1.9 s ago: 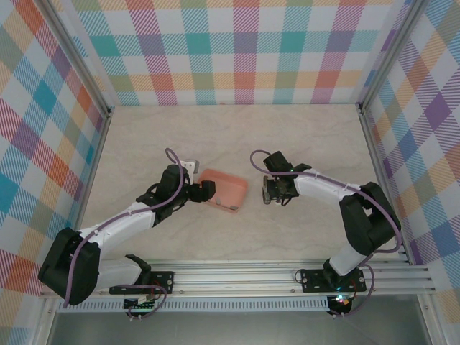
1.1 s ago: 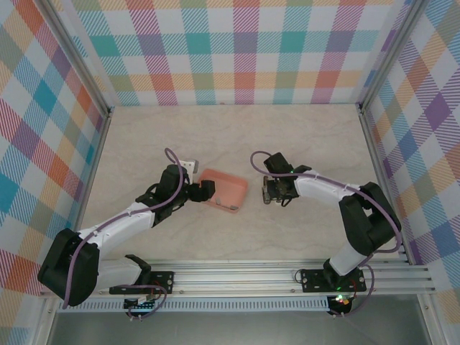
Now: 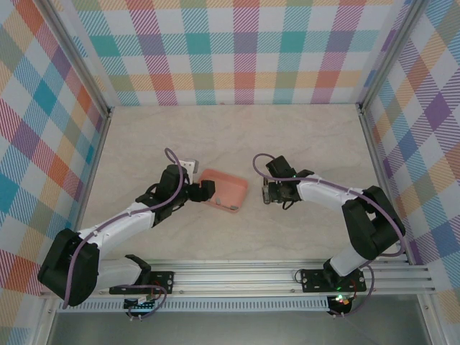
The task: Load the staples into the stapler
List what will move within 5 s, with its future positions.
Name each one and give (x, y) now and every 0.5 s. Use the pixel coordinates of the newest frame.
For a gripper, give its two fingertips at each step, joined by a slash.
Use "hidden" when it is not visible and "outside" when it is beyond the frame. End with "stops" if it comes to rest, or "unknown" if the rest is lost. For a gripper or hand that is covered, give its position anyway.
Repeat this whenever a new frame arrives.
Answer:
robot's left gripper: (194, 182)/(212, 184) (194, 182)/(212, 184) (194, 182)/(212, 184) (194, 183)/(212, 185) (194, 183)/(212, 185) (197, 179)/(214, 181) (218, 152)/(234, 155) (246, 147)/(260, 151) (266, 162)/(277, 167) (279, 164)/(290, 169) (281, 170)/(291, 175)
robot's right gripper: (278, 193)/(281, 193) (277, 194)/(281, 194) (277, 194)/(282, 194) (277, 194)/(282, 194) (277, 194)/(282, 194) (279, 188)/(284, 188) (289, 176)/(296, 177) (293, 187)/(298, 189) (286, 203)/(291, 207) (284, 200)/(287, 204) (281, 201)/(285, 205)

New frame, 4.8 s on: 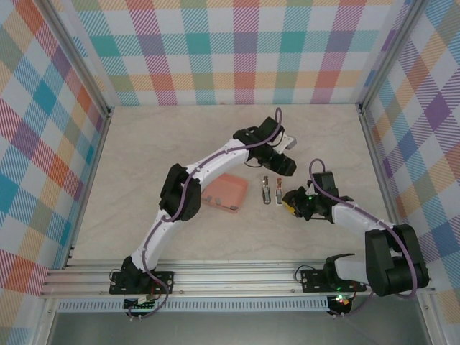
robot's left gripper: (282, 168)/(293, 173) (280, 170)/(291, 175) (279, 174)/(290, 179) (280, 175)/(291, 180) (282, 176)/(291, 181) (282, 177)/(292, 181) (282, 178)/(291, 183) (281, 183)/(291, 187) (280, 185)/(289, 189) (279, 189)/(286, 192) (280, 190)/(285, 192)

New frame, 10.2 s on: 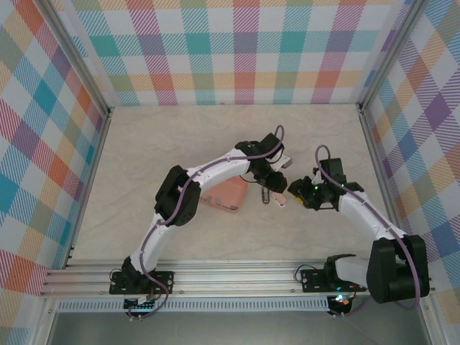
pink mini stapler: (279, 198) (279, 198) (279, 198) (279, 198) (282, 190) (286, 182) (287, 180) (288, 179) hidden (288, 179) (288, 179)
robot's left gripper: (277, 188)/(282, 191) (251, 162)/(262, 165) (227, 170)/(238, 171) (227, 169)/(237, 169) (226, 169)/(237, 169) (226, 168)/(236, 168) (226, 168)/(236, 168) (239, 161)/(249, 161) (254, 163)/(263, 164) (263, 171)/(271, 171) (265, 174)/(272, 174)
robot's right gripper: (289, 191)/(295, 197) (284, 184)/(295, 186) (274, 196)/(285, 194) (275, 198)/(283, 196) (281, 192)/(285, 191) (285, 177)/(289, 177) (284, 178)/(292, 177) (288, 170)/(298, 171) (283, 196)/(290, 200) (274, 201)/(279, 206) (268, 199)/(272, 204)

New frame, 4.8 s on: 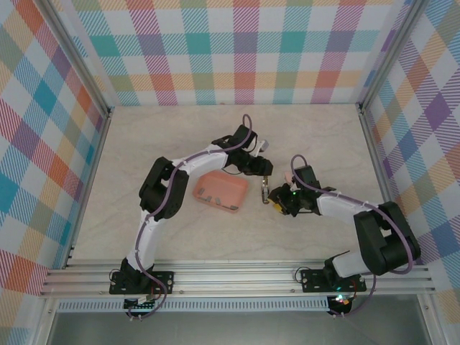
robot's left gripper: (264, 174)/(271, 174) (267, 174)/(274, 174) (269, 175)/(276, 176) (269, 180)/(274, 180) (268, 182)/(273, 182) (268, 185)/(272, 185) (267, 189)/(271, 190) stops

